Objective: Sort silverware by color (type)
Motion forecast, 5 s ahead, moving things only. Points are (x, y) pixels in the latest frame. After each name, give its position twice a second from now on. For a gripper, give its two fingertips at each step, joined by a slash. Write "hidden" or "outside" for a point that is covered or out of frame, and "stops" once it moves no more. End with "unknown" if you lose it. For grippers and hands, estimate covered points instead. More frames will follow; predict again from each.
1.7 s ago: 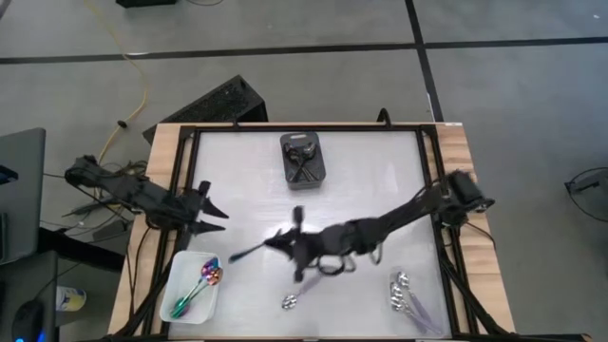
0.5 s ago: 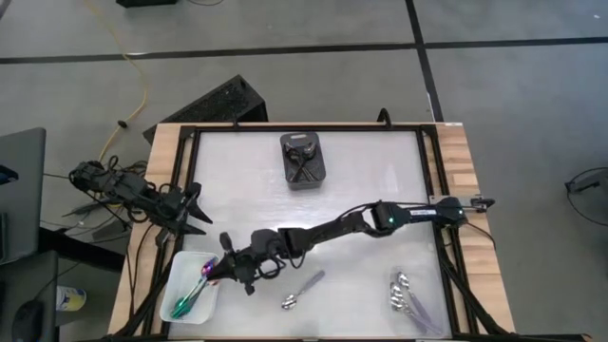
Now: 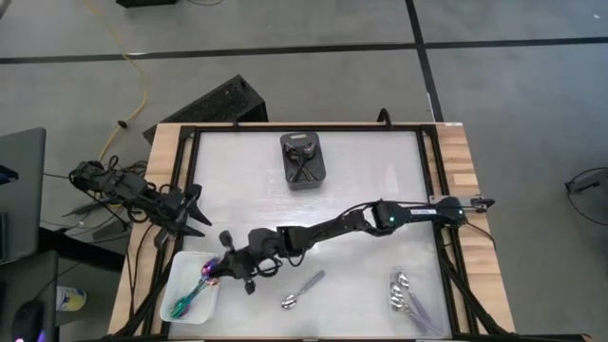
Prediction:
iridescent spoon: (199, 289) (227, 248) (242, 234) (245, 235) (245, 236) (229, 216) (213, 225) (203, 244) (194, 269) (190, 278) (187, 281)
robot's left gripper: (212, 225)/(206, 234) (218, 229)/(215, 236) (230, 240)/(229, 248) (232, 242)/(232, 244) (232, 242)/(232, 242) (224, 219)/(224, 219) (195, 233)/(195, 233) (201, 261)/(201, 261) (181, 280)/(181, 280) (175, 288)/(175, 288) (174, 284)/(175, 285)
robot's right gripper: (209, 277)/(208, 276) (239, 237)/(239, 236) (245, 233)/(245, 232) (247, 234)/(247, 233) (247, 239)/(245, 234) (244, 260)/(244, 243) (252, 261)/(252, 246) (276, 249)/(274, 238) (289, 245)/(288, 239) (291, 254)/(290, 248) (290, 252)/(290, 247)

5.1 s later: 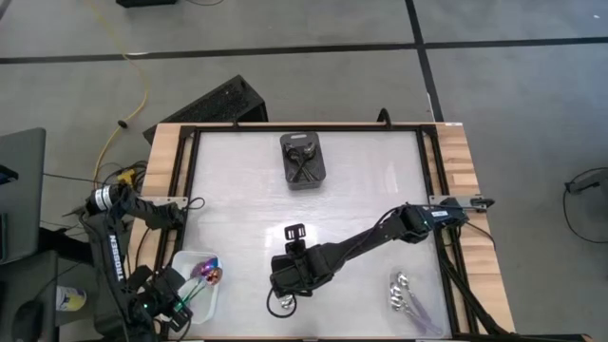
silver spoon with lavender handle: (303, 290) hidden hidden hidden hidden hidden hidden hidden (410, 301) stops
robot's left gripper: (174, 284)/(175, 285) (172, 279)/(178, 285) (233, 294)/(233, 306) (247, 298)/(245, 313) (245, 294)/(243, 308) (249, 303)/(245, 316) (274, 263)/(270, 274) (257, 245)/(252, 258) (244, 250)/(237, 262) (240, 255)/(233, 267) (240, 255)/(233, 267)
robot's right gripper: (290, 252)/(289, 246) (292, 259)/(291, 253) (294, 313)/(292, 307) (296, 309)/(289, 294) (302, 299)/(297, 289) (301, 298)/(300, 297) (332, 295)/(332, 294) (388, 285)/(388, 285) (409, 285)/(409, 285) stops

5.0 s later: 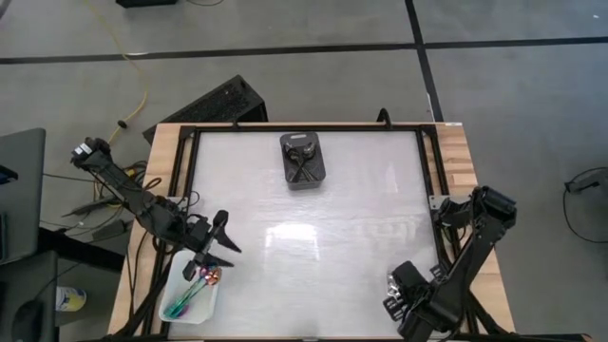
robot's left gripper: (240, 255)/(233, 267) (249, 221)/(248, 234) (231, 205)/(229, 217) (230, 215)/(227, 225) (233, 211)/(231, 221) stops
robot's right gripper: (407, 285)/(409, 283) (379, 274)/(379, 274) (359, 236)/(359, 235) (350, 206)/(350, 206) (360, 195)/(360, 195) (366, 187)/(366, 186) (372, 184)/(371, 183) (370, 188)/(370, 187) (371, 195)/(371, 194) (380, 192)/(380, 190) (380, 191)/(380, 190)

